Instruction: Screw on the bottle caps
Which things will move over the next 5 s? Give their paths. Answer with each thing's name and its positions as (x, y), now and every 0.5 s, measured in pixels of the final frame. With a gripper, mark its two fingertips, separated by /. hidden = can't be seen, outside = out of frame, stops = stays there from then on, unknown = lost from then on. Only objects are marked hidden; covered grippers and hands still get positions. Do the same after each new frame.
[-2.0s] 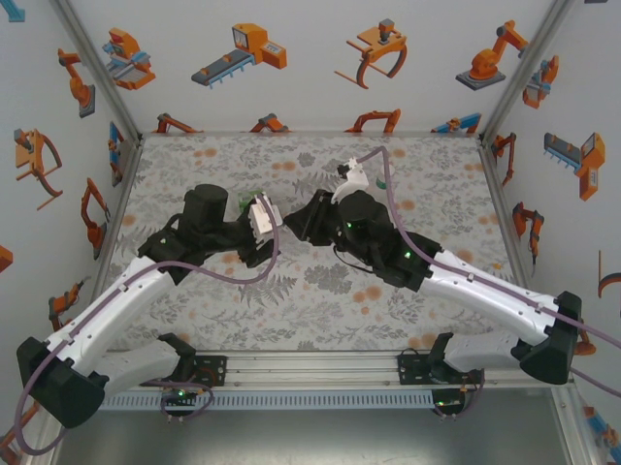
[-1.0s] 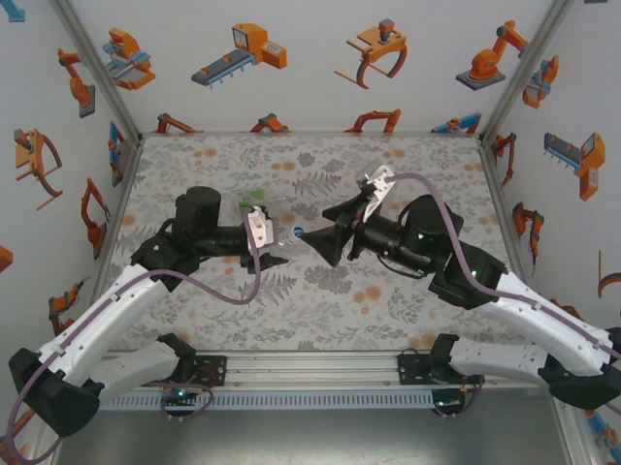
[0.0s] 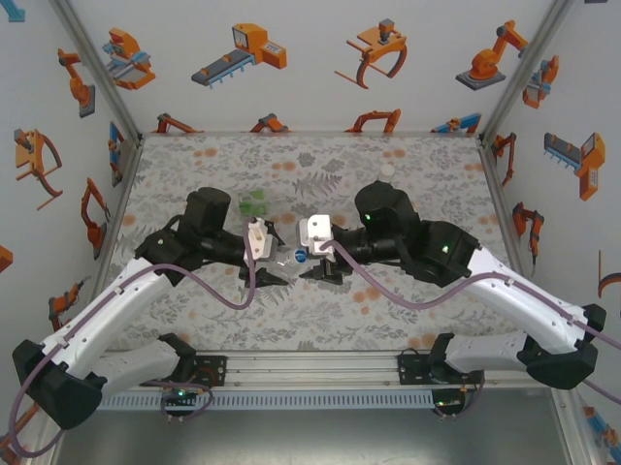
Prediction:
clear plastic bottle: (279, 257) (279, 257) (279, 257) (276, 252) (273, 246) (272, 241) (272, 239) (277, 246) (282, 256) stops
blue bottle cap: (300, 256) (299, 255) (299, 255) (298, 248) (297, 241) hidden hidden (302, 240) (305, 253) (305, 256) (305, 258)
robot's left gripper: (296, 253)/(292, 279) (296, 256)/(291, 281) (296, 255)/(291, 280) (292, 242)/(291, 267) (285, 234)/(288, 258) (279, 228)/(285, 251) (285, 226)/(290, 250) (293, 239)/(294, 264) (300, 253)/(296, 277) (300, 258)/(295, 281) (300, 258)/(295, 281)
robot's right gripper: (291, 273)/(290, 248) (288, 265)/(287, 249) (288, 262)/(288, 246) (284, 245)/(287, 231) (289, 220)/(298, 215) (294, 210)/(302, 214) (294, 209)/(312, 212) (309, 228)/(324, 207) (305, 266)/(306, 238) (295, 265)/(294, 244) (294, 263)/(294, 248)

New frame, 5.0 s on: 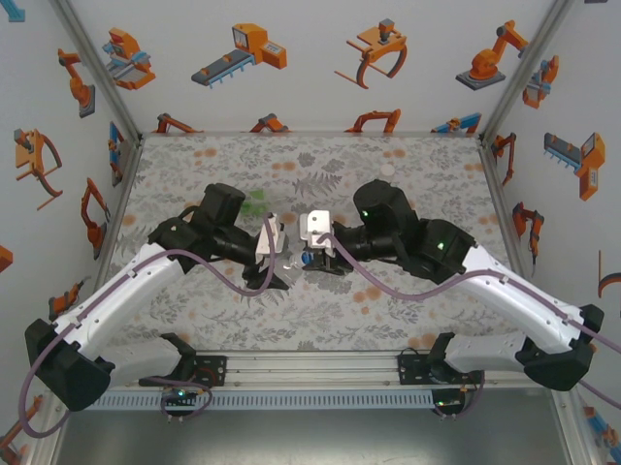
clear plastic bottle: (283, 260) (278, 250) (275, 239) (275, 238) (277, 245) (283, 257) (284, 260) (283, 257) (279, 248) (275, 239) (275, 237)
blue bottle cap: (305, 258) (301, 248) hidden hidden (301, 239) (305, 255) (306, 258) (306, 256) (303, 245) (299, 234) hidden
robot's left gripper: (300, 258)/(295, 281) (291, 244)/(291, 268) (284, 229)/(288, 252) (285, 225)/(290, 248) (293, 237)/(294, 260) (300, 255)/(296, 278) (301, 259)/(296, 282) (300, 259)/(296, 283) (294, 242)/(294, 267) (287, 226)/(291, 250) (286, 224)/(291, 248)
robot's right gripper: (294, 264)/(294, 248) (289, 238)/(296, 229) (296, 216)/(305, 217) (298, 212)/(311, 213) (297, 232)/(311, 215) (305, 270)/(307, 244) (294, 269)/(294, 248) (294, 266)/(294, 250) (293, 242)/(299, 230) (302, 213)/(311, 213) (305, 210)/(314, 213)

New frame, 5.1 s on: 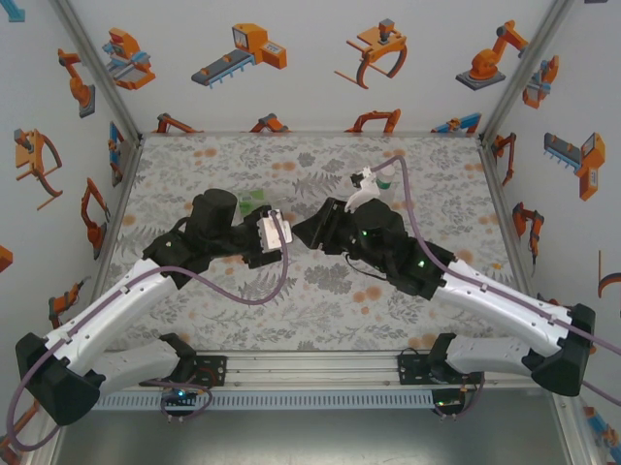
clear plastic bottle: (275, 236) (284, 255) (290, 264) (287, 261) (284, 257) (279, 249) (274, 237) (275, 238) (281, 254) (290, 265) (288, 266)
blue bottle cap: hidden (310, 253) (310, 266) (309, 262) (308, 258) hidden hidden (300, 232) (307, 253) (311, 267) (309, 269)
robot's left gripper: (287, 225)/(292, 249) (299, 249)/(297, 273) (304, 267)/(297, 289) (303, 270)/(295, 292) (302, 266)/(296, 288) (289, 235)/(291, 259) (282, 225)/(288, 249) (285, 227)/(290, 251) (297, 249)/(296, 273) (304, 268)/(297, 289) (304, 271)/(296, 293)
robot's right gripper: (303, 210)/(316, 213) (310, 238)/(321, 218) (307, 279)/(306, 255) (301, 279)/(300, 260) (299, 267)/(300, 252) (298, 224)/(307, 220) (304, 212)/(312, 216) (306, 212)/(320, 212) (301, 261)/(307, 238) (305, 278)/(304, 255) (303, 279)/(302, 263)

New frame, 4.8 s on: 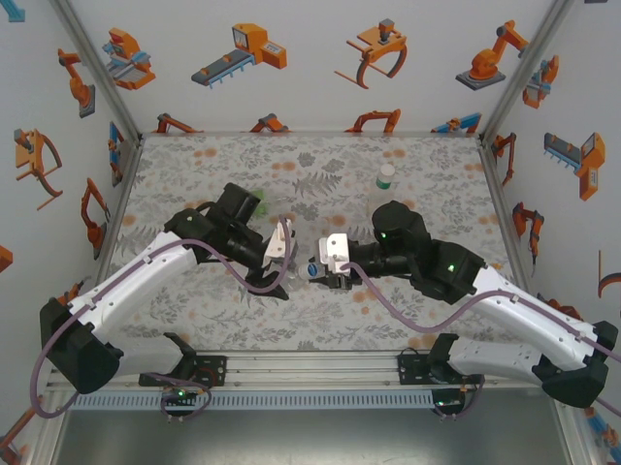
clear plastic bottle: (289, 266) (285, 264) (276, 247) (275, 243) (275, 243) (286, 259) (291, 268) (291, 271) (287, 263) (282, 253) (277, 242)
blue bottle cap: (310, 269) (308, 267) (301, 243) hidden hidden (311, 264) (311, 270) (311, 274) hidden hidden hidden
robot's left gripper: (304, 270)/(296, 292) (301, 266)/(294, 289) (289, 238)/(291, 262) (283, 229)/(288, 252) (289, 232)/(292, 256) (303, 259)/(298, 282) (306, 273)/(297, 293) (305, 277)/(296, 297) (304, 278)/(295, 298) (299, 263)/(294, 287) (291, 230)/(294, 255)
robot's right gripper: (304, 280)/(302, 261) (300, 271)/(301, 256) (298, 229)/(306, 223) (304, 216)/(311, 220) (304, 215)/(317, 217) (305, 250)/(313, 230) (306, 286)/(304, 261) (305, 283)/(303, 259) (302, 278)/(301, 268) (298, 261)/(301, 249) (305, 219)/(314, 218)

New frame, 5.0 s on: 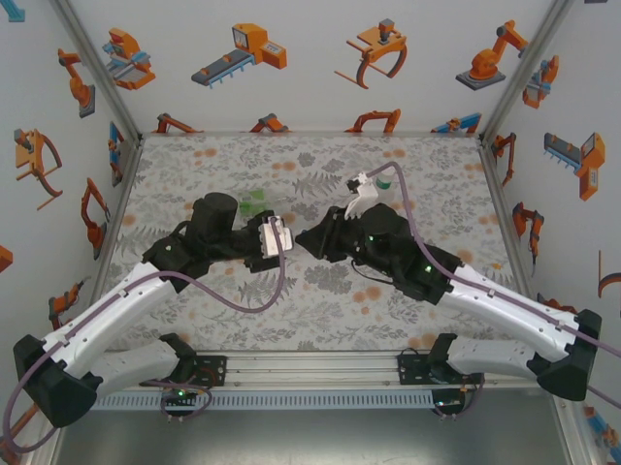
clear plastic bottle: (277, 242) (276, 236) (277, 232) (281, 229) (287, 226) (313, 215) (324, 210) (336, 204) (341, 201) stops
robot's left gripper: (291, 230)/(294, 254) (285, 222)/(291, 245) (286, 223)/(291, 247) (284, 224)/(290, 247) (280, 212)/(290, 246) (269, 200)/(285, 232) (264, 188)/(284, 214) (264, 190)/(284, 215) (262, 187)/(280, 207) (260, 182)/(279, 203) (259, 181)/(276, 202)
robot's right gripper: (306, 219)/(314, 218) (308, 211)/(315, 217) (299, 208)/(310, 217) (297, 210)/(305, 215) (316, 198)/(326, 202) (335, 175)/(348, 176) (339, 170)/(350, 169) (335, 166)/(352, 165) (354, 152)/(373, 152) (373, 174)/(394, 173) (376, 175)/(397, 175)

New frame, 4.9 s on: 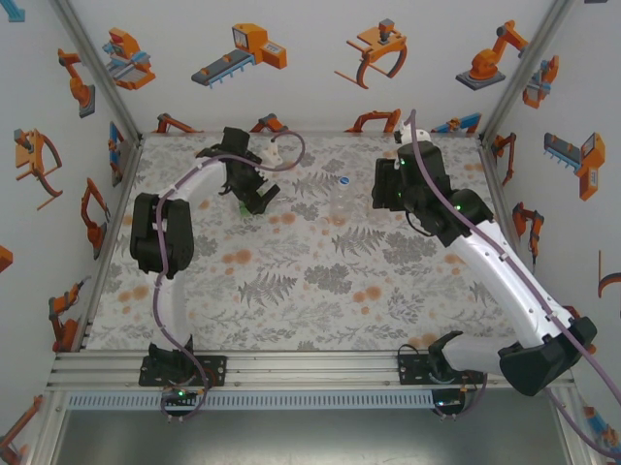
clear bottle with green label: (260, 201) (260, 201) (260, 200) (260, 192) (259, 184) (251, 173) (222, 175) stops
robot's left gripper: (258, 181)/(275, 202) (261, 191)/(274, 208) (260, 202)/(273, 216) (263, 203)/(272, 213) (259, 186)/(269, 196) (246, 166)/(259, 178) (221, 178)/(236, 189) stops
robot's right gripper: (376, 174)/(397, 174) (375, 178)/(396, 178) (371, 182)/(391, 182) (372, 184)/(392, 184) (374, 197)/(394, 197) (328, 211)/(345, 207) (305, 207)/(324, 200) (301, 212)/(320, 204) (300, 219)/(320, 210) (298, 221)/(315, 214) (296, 217)/(309, 212)

